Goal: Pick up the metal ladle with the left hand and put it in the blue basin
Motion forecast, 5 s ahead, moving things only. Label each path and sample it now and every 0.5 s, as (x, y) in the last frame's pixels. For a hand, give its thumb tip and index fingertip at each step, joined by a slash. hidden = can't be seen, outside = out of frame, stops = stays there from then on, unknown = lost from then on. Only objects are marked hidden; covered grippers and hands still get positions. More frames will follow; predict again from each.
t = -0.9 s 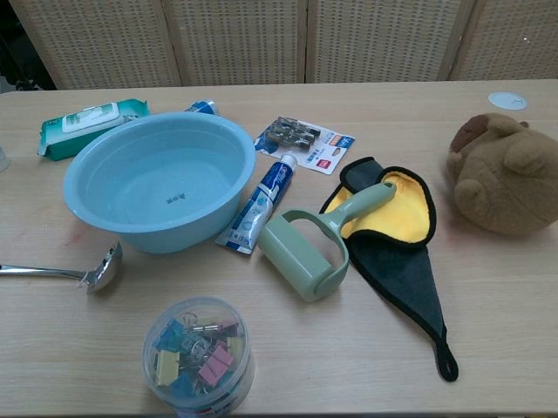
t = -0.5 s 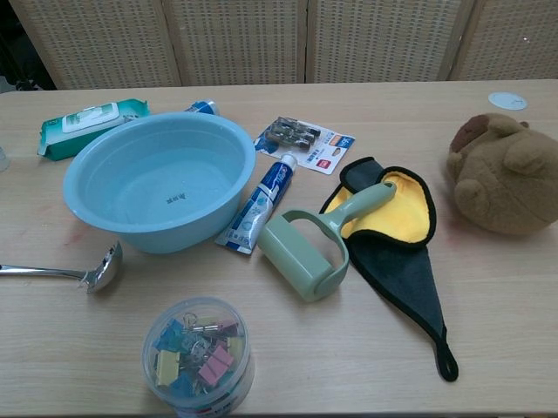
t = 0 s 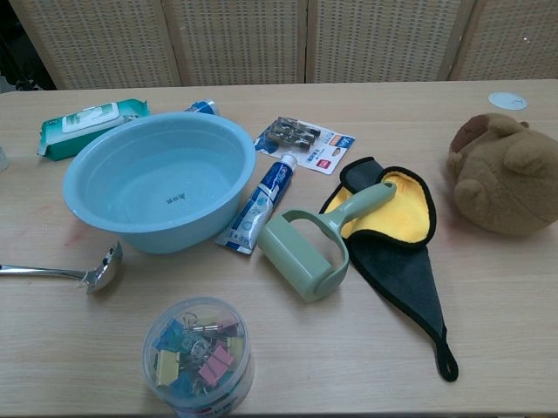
metal ladle: (59, 273) (59, 273) (59, 273) (59, 273) (59, 273) (59, 274) (55, 259) (42, 239) (32, 212) (37, 216) (16, 267)

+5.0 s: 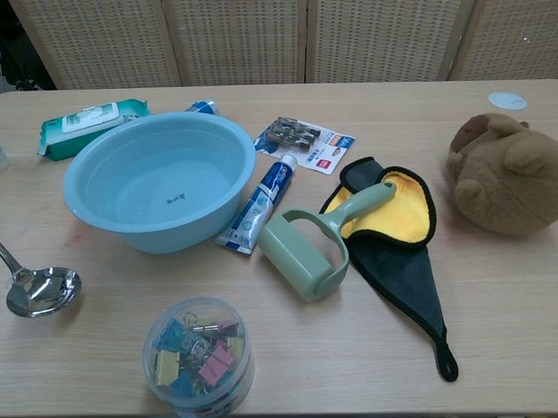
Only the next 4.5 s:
metal ladle: (16, 267) (31, 243) (62, 169) (100, 115) (123, 111) (148, 118) (173, 127) (178, 127) (160, 115) (143, 105)
left robot hand: outside outside outside (15, 49)/(28, 37) (70, 60)/(80, 48) (107, 66)/(117, 55) (135, 78)/(147, 66) (136, 80)/(146, 67) (114, 69)/(122, 56) (93, 58)/(102, 46)

